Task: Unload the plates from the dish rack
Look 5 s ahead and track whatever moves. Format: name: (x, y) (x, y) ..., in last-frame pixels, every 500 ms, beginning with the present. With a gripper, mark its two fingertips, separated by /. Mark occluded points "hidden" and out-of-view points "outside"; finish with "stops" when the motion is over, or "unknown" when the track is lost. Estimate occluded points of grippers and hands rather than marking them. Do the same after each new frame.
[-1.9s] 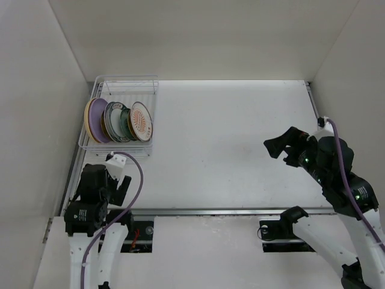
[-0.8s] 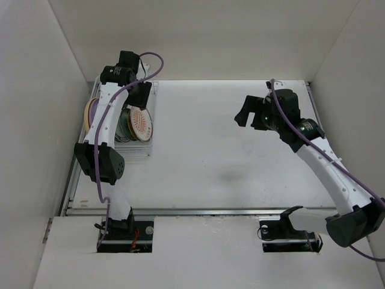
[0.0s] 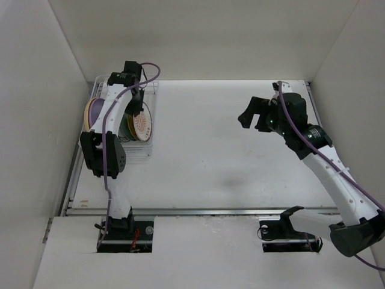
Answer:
white plate with orange sunburst: (142, 121) (141, 106) (171, 125) (185, 136) (202, 131) (212, 137) (212, 142) stops
robot's left gripper: (134, 115)/(136, 116) (129, 102)/(131, 102) (158, 116)/(159, 116) (173, 126)/(174, 127) (145, 114)/(166, 120) (124, 118)/(138, 121) (122, 121)/(129, 122) (120, 120)/(134, 123) (127, 117)/(137, 120) (128, 121)/(133, 123) (127, 119)/(129, 119)
robot's right gripper: (240, 117)/(259, 119) (238, 117)/(257, 118) (210, 118)/(221, 116) (198, 131)/(198, 131) (210, 129)/(211, 129) (225, 140)/(225, 140) (223, 141)/(235, 148) (228, 139)/(240, 144) (227, 140)/(239, 146) (227, 139)/(240, 144) (228, 137)/(241, 142)

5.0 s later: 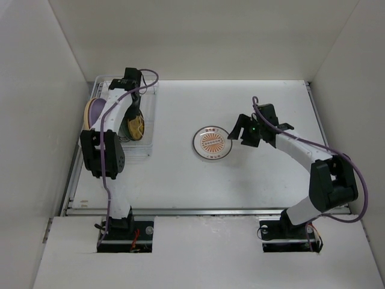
yellow patterned plate: (135, 124) (142, 109) (179, 141) (187, 143) (236, 140) (266, 141) (266, 142) (266, 142) (266, 142) hidden hidden
teal plate with blue pattern: (130, 125) (130, 125) (130, 125) (130, 125) (130, 125) (130, 125) (130, 125) (129, 122) (139, 102) (169, 122) (186, 132)
robot's left gripper: (128, 119)/(129, 119) (125, 100)/(127, 100) (170, 135)/(171, 136) (159, 130)/(175, 138) (112, 112)/(136, 117) (115, 120)/(131, 124) (120, 124)/(131, 126) (123, 121)/(125, 122) (119, 95)/(121, 95) (167, 129)/(168, 129) (172, 132)/(174, 132)
robot's right gripper: (228, 138)/(240, 143) (217, 134)/(231, 136) (191, 135)/(201, 132) (192, 136)/(192, 136) (259, 128)/(259, 128) (274, 142)/(278, 149) (278, 136)/(287, 150) (279, 132)/(290, 143) (245, 124)/(257, 125) (198, 134)/(207, 131) (195, 136)/(195, 136)

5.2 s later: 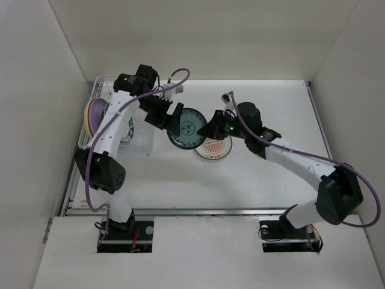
teal plate with blue pattern: (187, 128) (247, 122) (269, 142) (265, 143) stops
white plate with green lettered rim: (121, 122) (121, 122) (121, 122) (121, 122) (121, 122) (121, 122) (121, 122) (121, 122) (123, 112) (147, 115) (185, 143)
robot's left gripper: (164, 129)/(179, 135) (121, 110)/(146, 115) (114, 112)/(140, 117) (111, 110)/(137, 116) (107, 115)/(118, 116) (108, 116)/(117, 117) (109, 117)/(116, 118) (111, 118)/(112, 118) (109, 110)/(110, 110) (129, 105)/(130, 105) (180, 137)/(181, 138)
robot's right gripper: (198, 131)/(199, 131) (270, 124)/(271, 125) (273, 147)/(276, 151) (271, 148)/(282, 158) (269, 131)/(282, 140) (268, 135)/(282, 144) (268, 136)/(281, 145) (267, 137)/(281, 146) (261, 135)/(275, 141) (227, 135)/(239, 134) (203, 142)/(210, 141)

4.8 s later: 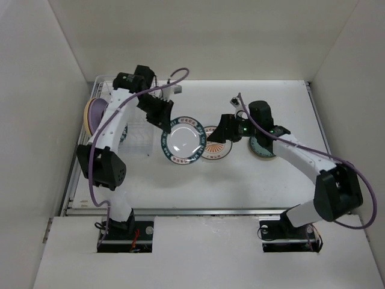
white plate with green lettered rim: (183, 140) (189, 147) (210, 133) (213, 141) (210, 143) stops
white plate with green lettered rim: (115, 122) (115, 122) (115, 122) (115, 122) (115, 122) (115, 122) (115, 122) (115, 122) (115, 121) (113, 105) (168, 133)
robot's left gripper: (170, 131)/(170, 132) (177, 136)/(178, 136) (141, 116)/(162, 122) (100, 109)/(126, 114) (95, 112)/(121, 117) (96, 116)/(118, 120) (102, 117)/(112, 118) (103, 118)/(112, 118) (107, 118)/(108, 118) (95, 103)/(97, 103) (163, 132)/(164, 132)
robot's right gripper: (207, 139)/(218, 137) (203, 142)/(203, 142) (223, 134)/(223, 135) (224, 140)/(235, 146) (220, 142)/(232, 145) (220, 143)/(234, 144) (223, 129)/(238, 130) (223, 130)/(238, 130) (222, 131)/(237, 130) (209, 124)/(227, 122) (187, 122)/(200, 119)

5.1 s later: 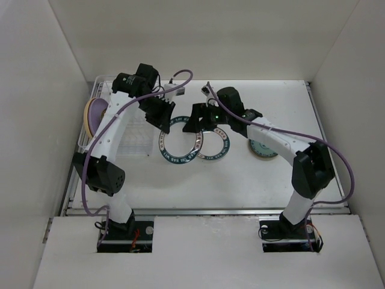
white plate with green lettered rim: (181, 140) (190, 137) (214, 133) (215, 142) (211, 141) stops
yellow patterned plate: (111, 125) hidden hidden (111, 125) (111, 125) (111, 125) (111, 125) (111, 125) (110, 123) (110, 112) (145, 106)
robot's left gripper: (168, 131)/(169, 132) (157, 124)/(175, 134) (110, 110)/(134, 121) (102, 112)/(126, 124) (99, 114)/(124, 125) (100, 116)/(115, 121) (103, 117)/(113, 119) (100, 118)/(111, 120) (100, 119)/(102, 119) (95, 105)/(96, 105) (131, 102)/(132, 102)
robot's right gripper: (184, 129)/(195, 126) (191, 133)/(191, 133) (227, 136)/(227, 136) (227, 148)/(236, 151) (224, 145)/(233, 146) (226, 138)/(236, 139) (228, 118)/(239, 118) (226, 118)/(237, 118) (226, 116)/(237, 117) (218, 118)/(234, 117) (204, 127)/(218, 124)

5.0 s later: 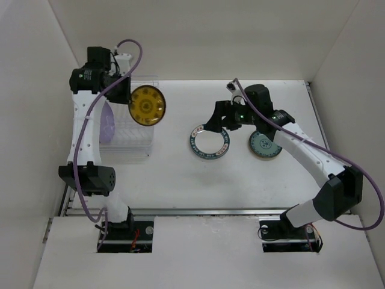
yellow patterned plate: (147, 105) (183, 131) (209, 122) (266, 133) (266, 141) stops
robot's left gripper: (131, 102)/(133, 102) (170, 122)/(171, 123) (142, 108)/(164, 117) (89, 102)/(117, 104) (85, 103)/(113, 105) (87, 106)/(111, 108) (92, 111)/(106, 112) (87, 112)/(102, 113) (86, 111)/(105, 113) (89, 107)/(109, 110) (93, 109)/(112, 112)
robot's right gripper: (204, 127)/(218, 124) (197, 133)/(197, 133) (221, 122)/(222, 122) (274, 146)/(275, 147) (268, 146)/(280, 159) (265, 144)/(278, 156) (256, 110)/(273, 118) (246, 110)/(264, 117) stops

